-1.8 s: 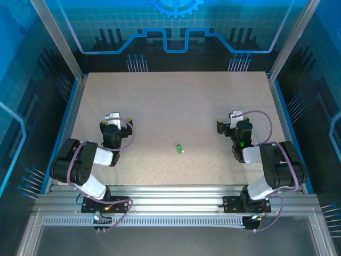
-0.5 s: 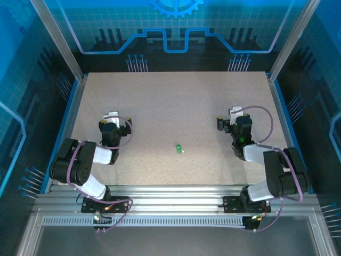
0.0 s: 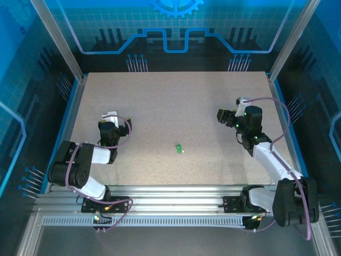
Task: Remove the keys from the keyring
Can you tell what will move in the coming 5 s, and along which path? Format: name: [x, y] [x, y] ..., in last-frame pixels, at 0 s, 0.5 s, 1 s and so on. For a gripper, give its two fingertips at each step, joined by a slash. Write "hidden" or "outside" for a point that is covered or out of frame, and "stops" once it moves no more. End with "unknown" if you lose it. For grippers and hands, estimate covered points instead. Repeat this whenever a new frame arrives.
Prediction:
keyring with green-tagged keys: [179, 148] [179, 148] [179, 148] [179, 148] [179, 148] [180, 138] [183, 121] [184, 114] [185, 109] [186, 105] [186, 104]
robot's left gripper: [107, 120]/[126, 119] [103, 106]/[122, 101] [125, 120]/[136, 115] [141, 139]/[152, 136] [141, 141]/[151, 138] [140, 142]/[150, 139] [144, 130]/[153, 129] [160, 120]/[170, 125] [179, 113]/[191, 123] [180, 102]/[191, 109] [185, 103]/[194, 108]
robot's right gripper: [220, 110]/[232, 111] [186, 136]/[193, 134] [177, 142]/[182, 140] [176, 144]/[180, 142] [175, 144]/[177, 142] [176, 144]/[176, 144] [180, 116]/[180, 116] [188, 105]/[188, 105] [189, 102]/[189, 102] stops

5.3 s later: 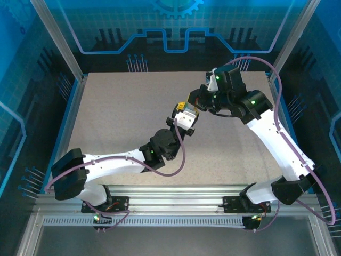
keyring with green-tagged keys: [186, 105] [185, 103] [185, 103] [183, 103] [179, 104] [176, 110] [182, 115] [181, 114] [181, 111] stops
robot's left gripper: [185, 103]/[194, 108] [182, 100]/[190, 104] [183, 102]/[190, 107] [186, 105]/[186, 105] [178, 104]/[178, 104] [177, 105]/[177, 106] [182, 111]/[182, 112] [182, 109]/[182, 109] [182, 108]/[182, 108] [170, 101]/[175, 108] [170, 99]/[174, 106]
robot's right gripper: [188, 100]/[188, 100] [188, 101]/[188, 101] [186, 101]/[186, 101] [186, 102]/[186, 102] [194, 97]/[197, 101] [199, 95]/[202, 95] [190, 101]/[190, 96] [184, 107]/[183, 103] [183, 104]/[183, 104] [184, 100]/[184, 100] [186, 103]/[186, 103]

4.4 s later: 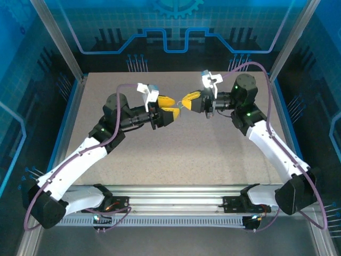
keyring with green-tagged keys: [180, 107] [181, 109] [182, 111] [182, 113] [182, 113] [182, 113] [182, 112] [181, 108] [181, 105] stops
robot's left gripper: [174, 102]/[179, 110] [169, 100]/[173, 107] [176, 100]/[179, 106] [178, 104]/[179, 109] [177, 103]/[178, 108] [178, 106]/[179, 110] [180, 108]/[180, 108] [180, 104]/[180, 104] [180, 103]/[180, 103] stops
robot's right gripper: [183, 102]/[183, 102] [186, 103]/[186, 103] [184, 105]/[184, 105] [183, 107]/[183, 107] [183, 108]/[183, 108] [182, 107]/[182, 107] [180, 107]/[181, 102] [184, 104]/[186, 100] [184, 98]/[185, 95] [182, 100]/[183, 98] [180, 102]/[181, 101]

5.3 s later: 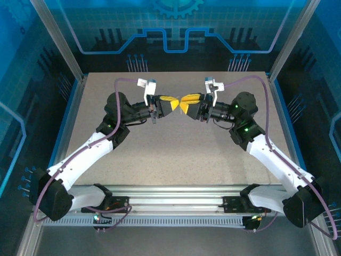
keyring with green-tagged keys: [180, 103] [179, 103] [178, 102] [176, 100] [180, 106] [181, 112] [177, 116] [176, 117] [177, 116] [177, 114] [176, 112]
robot's left gripper: [178, 101]/[178, 101] [177, 101]/[177, 101] [177, 100]/[177, 101] [176, 99]/[177, 103] [163, 98]/[165, 102] [170, 102]/[172, 107] [173, 108]/[174, 112] [176, 112]/[177, 113] [176, 110]/[176, 110] [174, 106]/[175, 106] [172, 104]/[173, 105]
robot's right gripper: [181, 104]/[182, 100] [183, 101]/[184, 97] [180, 100]/[181, 99] [179, 99]/[179, 99] [184, 101]/[184, 101] [183, 110]/[183, 110] [179, 111]/[179, 111] [178, 112]/[178, 112] [179, 110]/[181, 107] [183, 105]/[186, 101] [180, 103]/[183, 99]

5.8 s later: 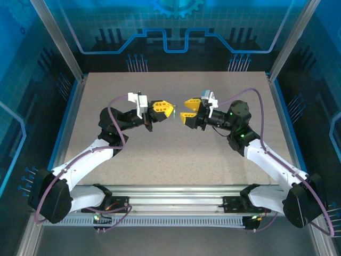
robot's right gripper: [181, 114]/[185, 105] [178, 117]/[180, 105] [175, 119]/[176, 108] [173, 116]/[173, 111] [173, 113]/[173, 110] [174, 111]/[175, 110] [175, 110]/[175, 110] [175, 109]/[175, 109] [179, 109]/[179, 109] [178, 109]/[178, 109] [174, 111]/[174, 111]

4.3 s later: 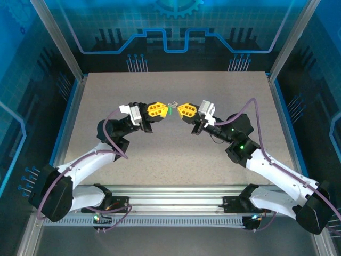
keyring with green-tagged keys: [172, 107] [171, 110] [171, 111] [171, 113] [172, 113] [172, 112] [174, 112] stops
robot's left gripper: [167, 106]/[167, 107] [167, 107]/[167, 108] [168, 108]/[168, 108] [169, 108]/[169, 109] [169, 109]/[170, 110] [170, 109]/[170, 110] [168, 109]/[169, 114] [166, 105]/[168, 113] [170, 107]/[171, 113] [173, 110]/[173, 112] [173, 111]/[174, 112]
robot's right gripper: [179, 107]/[179, 107] [174, 112]/[175, 111] [172, 113]/[174, 106] [178, 108]/[179, 103] [175, 110]/[175, 108] [175, 107]/[175, 107] [177, 108]/[177, 108] [177, 110]/[177, 110] [176, 111]/[176, 111] [175, 111]/[175, 111] [179, 111]/[182, 101]

